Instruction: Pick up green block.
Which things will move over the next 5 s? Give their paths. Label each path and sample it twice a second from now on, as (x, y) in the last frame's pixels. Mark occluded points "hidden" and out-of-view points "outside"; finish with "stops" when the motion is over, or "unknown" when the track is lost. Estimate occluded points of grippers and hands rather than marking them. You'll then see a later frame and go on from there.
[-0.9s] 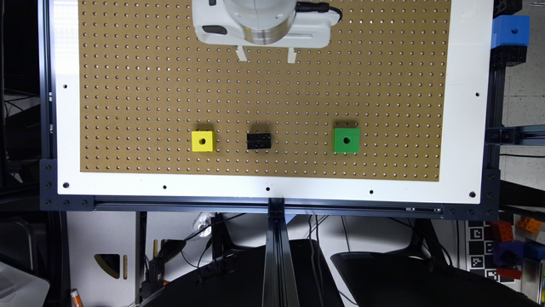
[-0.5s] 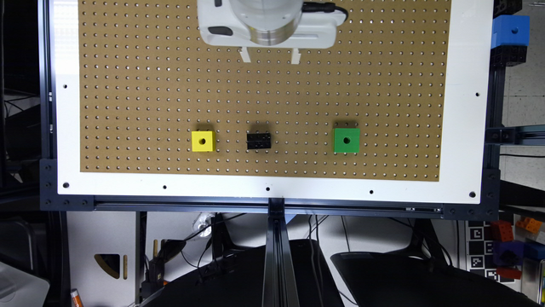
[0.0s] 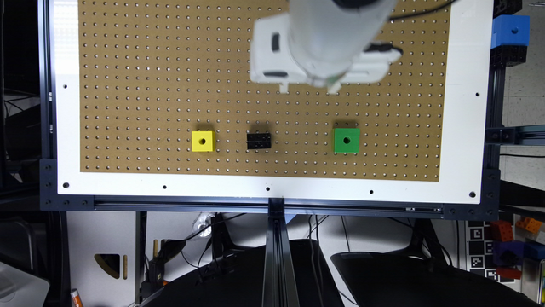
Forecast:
gripper: (309, 89) (338, 115) (358, 129) (354, 130) (347, 133) (349, 137) (346, 137) (350, 142) stops

